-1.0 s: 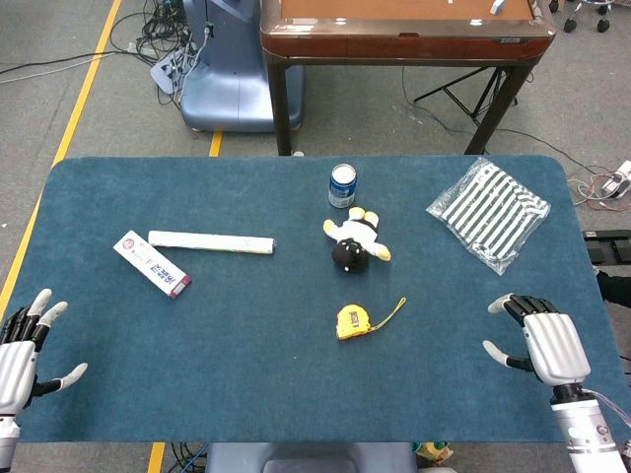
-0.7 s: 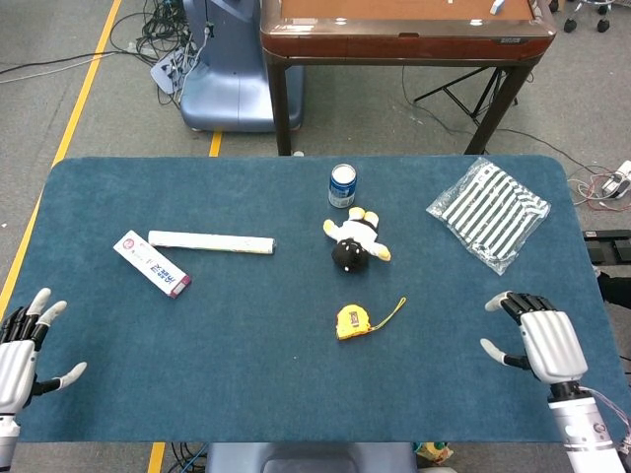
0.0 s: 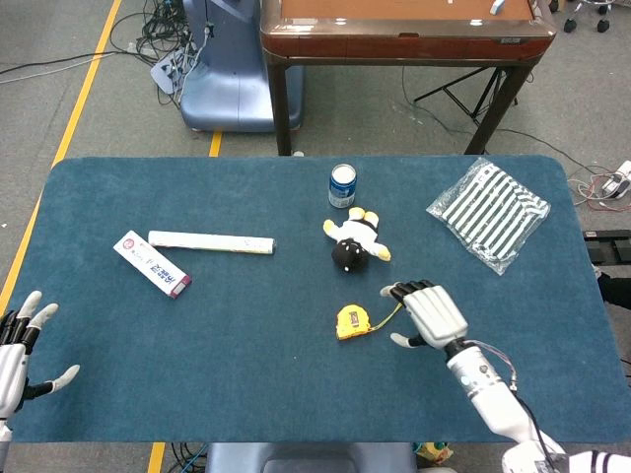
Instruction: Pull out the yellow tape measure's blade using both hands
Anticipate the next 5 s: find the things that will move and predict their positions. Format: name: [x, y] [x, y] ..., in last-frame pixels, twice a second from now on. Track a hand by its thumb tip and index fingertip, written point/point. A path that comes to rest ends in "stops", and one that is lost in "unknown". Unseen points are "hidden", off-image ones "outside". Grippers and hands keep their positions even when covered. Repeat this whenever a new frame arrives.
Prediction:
yellow tape measure: [353, 322] [353, 322] [353, 322] [350, 319] [338, 308] [308, 296] [271, 294] [250, 294] [241, 291] [233, 289] [229, 287]
left robot hand: [78, 368]/[56, 306] [71, 370]/[48, 308] [71, 371]/[47, 309] [70, 371]/[45, 311] [87, 349]/[71, 290] [125, 325]/[112, 258] [164, 309]/[148, 239] [189, 307]/[171, 239] [201, 308]/[184, 241] [206, 307]/[187, 241] [208, 306]/[190, 240]
right robot hand: [391, 336]/[382, 293] [362, 338]/[348, 295] [358, 340]/[344, 300] [353, 335]/[339, 301] [340, 325]/[329, 289] [310, 314]/[301, 275] [274, 312]/[265, 271] [254, 313]/[245, 272] [245, 309]/[237, 268] [236, 308]/[229, 267] [232, 306]/[225, 265]

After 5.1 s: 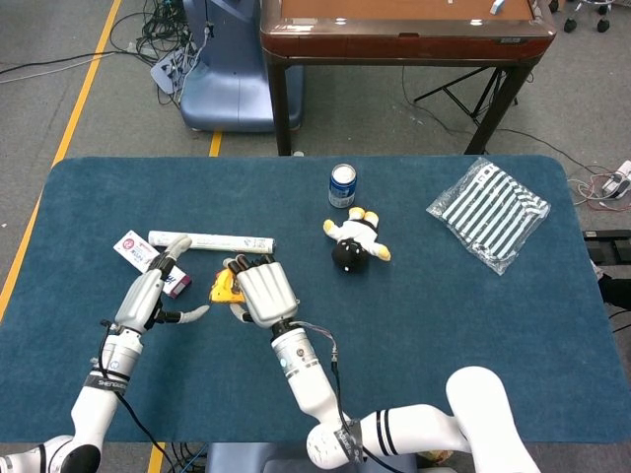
yellow tape measure: [228, 287] [223, 287] [219, 289] [220, 289] [225, 288] [232, 286] [236, 284] [237, 283] [240, 282] [258, 283] [296, 283]
left robot hand: [208, 306]/[190, 240] [212, 305]/[194, 239] [210, 305]/[192, 238] [207, 303]/[187, 237] [202, 300]/[185, 241] [192, 294]/[189, 264] [184, 288]/[187, 278] [179, 285]/[187, 281] [175, 283]/[183, 284] [170, 287]/[179, 287] [166, 295]/[175, 294]
right robot hand: [232, 305]/[225, 264] [227, 305]/[220, 263] [223, 307]/[216, 266] [224, 306]/[218, 265] [229, 305]/[222, 264] [236, 304]/[231, 263] [240, 301]/[234, 260] [241, 300]/[235, 259] [244, 300]/[238, 259] [262, 301]/[256, 259] [298, 301]/[292, 259]

